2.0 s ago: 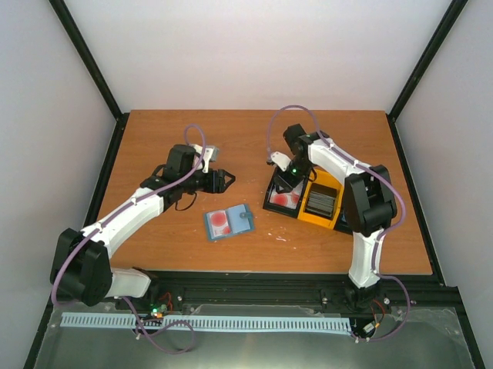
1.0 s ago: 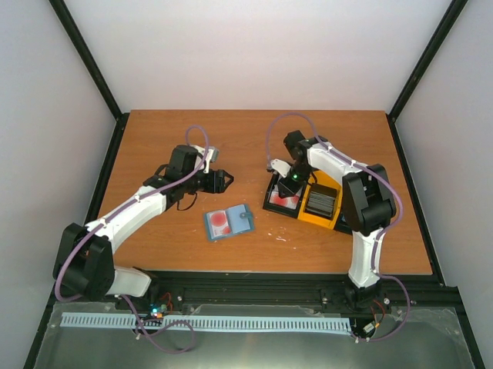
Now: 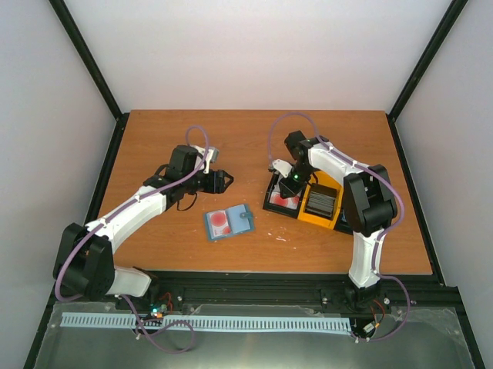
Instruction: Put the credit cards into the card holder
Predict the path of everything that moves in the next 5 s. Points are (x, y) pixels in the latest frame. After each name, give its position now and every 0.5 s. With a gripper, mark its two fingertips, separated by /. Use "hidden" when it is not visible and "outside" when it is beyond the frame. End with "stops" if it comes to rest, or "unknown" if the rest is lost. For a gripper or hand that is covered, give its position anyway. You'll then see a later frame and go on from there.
red and white credit card: (285, 197) (285, 196) (284, 196) (285, 190) (285, 185) (286, 179) (287, 171) (273, 172) (246, 185) (235, 188) (242, 175)
robot's left gripper: (218, 177)/(233, 179) (218, 178)/(233, 180) (218, 178)/(233, 180) (218, 178)/(233, 180) (218, 178)/(233, 180) (218, 178)/(233, 180) (221, 173)/(236, 175) (228, 169)/(241, 168) (239, 194)/(243, 184) (234, 199)/(235, 192) (237, 186)/(237, 185)
robot's right gripper: (283, 198)/(285, 195) (282, 197)/(283, 196) (281, 199)/(284, 196) (281, 199)/(283, 197) (279, 204)/(281, 201) (283, 196)/(283, 196) (288, 170)/(288, 170) (280, 168)/(280, 168) (249, 179)/(249, 179) (235, 185)/(236, 186) (242, 181)/(243, 182)

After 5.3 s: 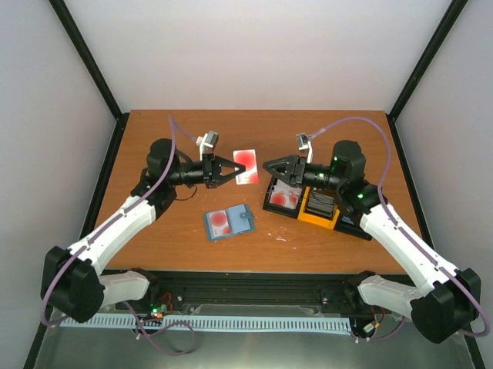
red and white credit card: (246, 167) (256, 156) (257, 156) (258, 155) (257, 156) (257, 156) (258, 157) (261, 160) (273, 159) (284, 157) (288, 159)
robot's left gripper: (244, 169)/(244, 169) (256, 158)/(256, 158) (256, 156)/(256, 156) (256, 157)/(256, 157) (256, 157)/(256, 157) (255, 158)/(255, 158) (255, 158)/(255, 158) (262, 158)/(261, 157) (269, 157)/(269, 157) (277, 158)/(278, 155) (279, 162)/(280, 156)
robot's right gripper: (264, 165)/(267, 168) (271, 160)/(273, 161) (273, 147)/(274, 148) (272, 142)/(272, 142) (273, 138)/(273, 138) (273, 137)/(273, 137) (269, 141)/(270, 141) (267, 146)/(267, 146) (288, 148)/(288, 148) (296, 150)/(296, 150) (301, 150)/(301, 151)

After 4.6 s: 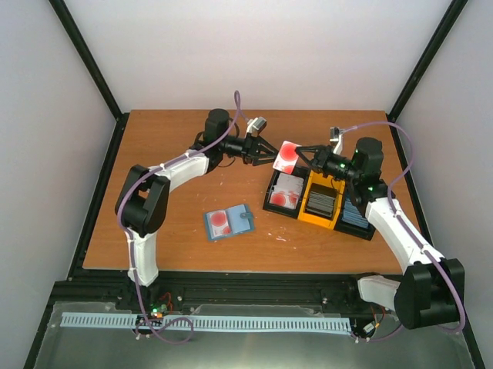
robot's left gripper: (279, 159)/(279, 155) (277, 161)/(280, 154) (290, 160)/(291, 158) (291, 160)/(291, 159) (289, 157)/(289, 157) (289, 155)/(289, 155) (288, 155)/(288, 155) (288, 154)/(288, 154) (288, 153)/(288, 153) stops
robot's right gripper: (297, 150)/(297, 150) (303, 152)/(304, 152) (299, 155)/(299, 156) (295, 162)/(296, 165) (300, 160)/(300, 161) (301, 157)/(301, 157) (301, 155)/(302, 156) (301, 155)/(301, 155) (301, 154)/(301, 155) (301, 155)/(301, 155) (297, 153)/(297, 154)

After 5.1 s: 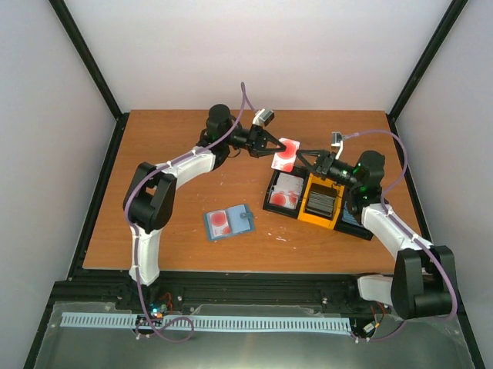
red and white credit card: (285, 155) (286, 157) (288, 159) (290, 163) (293, 165) (299, 162) (302, 160) (280, 164) (261, 170) (245, 184) (222, 216)
red and white credit card: hidden hidden (277, 171) (277, 175) (281, 176) (284, 182) (285, 189) (285, 189) (285, 189) (285, 189) hidden
robot's left gripper: (286, 150)/(286, 150) (286, 151)/(286, 151) (286, 154)/(287, 152) (287, 160)/(287, 160) (288, 165)/(288, 165) (292, 160)/(292, 158) (281, 156)/(287, 151) (266, 152)/(275, 149) (255, 173)/(259, 171) (247, 184)/(247, 184) (221, 220)/(221, 220)
robot's right gripper: (296, 153)/(297, 153) (292, 152)/(293, 153) (291, 155)/(291, 155) (296, 161)/(296, 162) (297, 167)/(297, 167) (303, 160)/(303, 161) (313, 152)/(313, 152) (292, 156)/(292, 156) (263, 167)/(263, 167) (255, 176)/(259, 180) (255, 204)/(267, 207)

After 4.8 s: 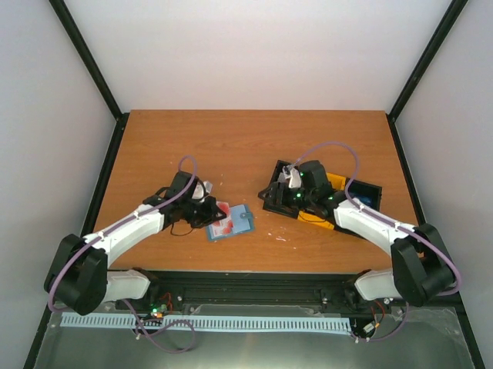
red and white credit card: (222, 214) (223, 218) (223, 220) (223, 219) (223, 219) (222, 218) (221, 217) (222, 219) (222, 221) (218, 227) (213, 233)
blue card holder: (229, 222) (229, 222) (230, 222) (230, 222) (229, 221) (228, 219) (227, 219) (225, 222) (223, 226) (220, 226) (217, 226)
robot's left gripper: (225, 215)/(225, 215) (224, 224)/(224, 224) (227, 223)/(227, 223) (227, 221)/(227, 221) (228, 222)/(228, 222) (228, 221)/(228, 221) (224, 220)/(224, 220) (228, 218)/(228, 218) (225, 223)/(225, 223) (218, 227)/(219, 227) (213, 235)/(214, 234)
robot's right gripper: (259, 195)/(269, 199) (249, 214)/(260, 216) (245, 213)/(255, 214) (244, 217)/(255, 217) (245, 222)/(254, 223) (243, 223)/(252, 224) (241, 223)/(250, 224) (241, 223)/(250, 224) (239, 224)/(247, 225) (238, 228)/(243, 229) (238, 229)/(242, 230)

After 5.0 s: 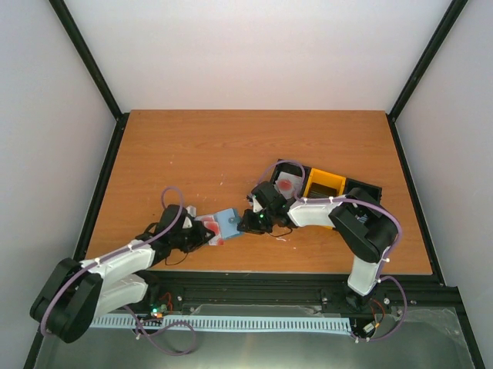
red and white credit card: (213, 233) (213, 230) (213, 227) (213, 226) (214, 224) (215, 224) (214, 224) (213, 224) (215, 222) (211, 226) (205, 230)
blue card holder: (217, 226) (217, 225) (217, 225) (216, 224) (216, 224) (216, 224) (216, 224) (215, 225) (214, 225) (210, 226) (205, 229)
robot's left gripper: (213, 235)/(214, 234) (212, 224)/(212, 223) (214, 228)/(214, 228) (217, 227)/(217, 227) (215, 225)/(215, 225) (217, 224)/(217, 224) (215, 225)/(215, 225) (213, 226)/(213, 226) (217, 223)/(217, 223) (211, 228)/(220, 221) (205, 232)/(218, 221)

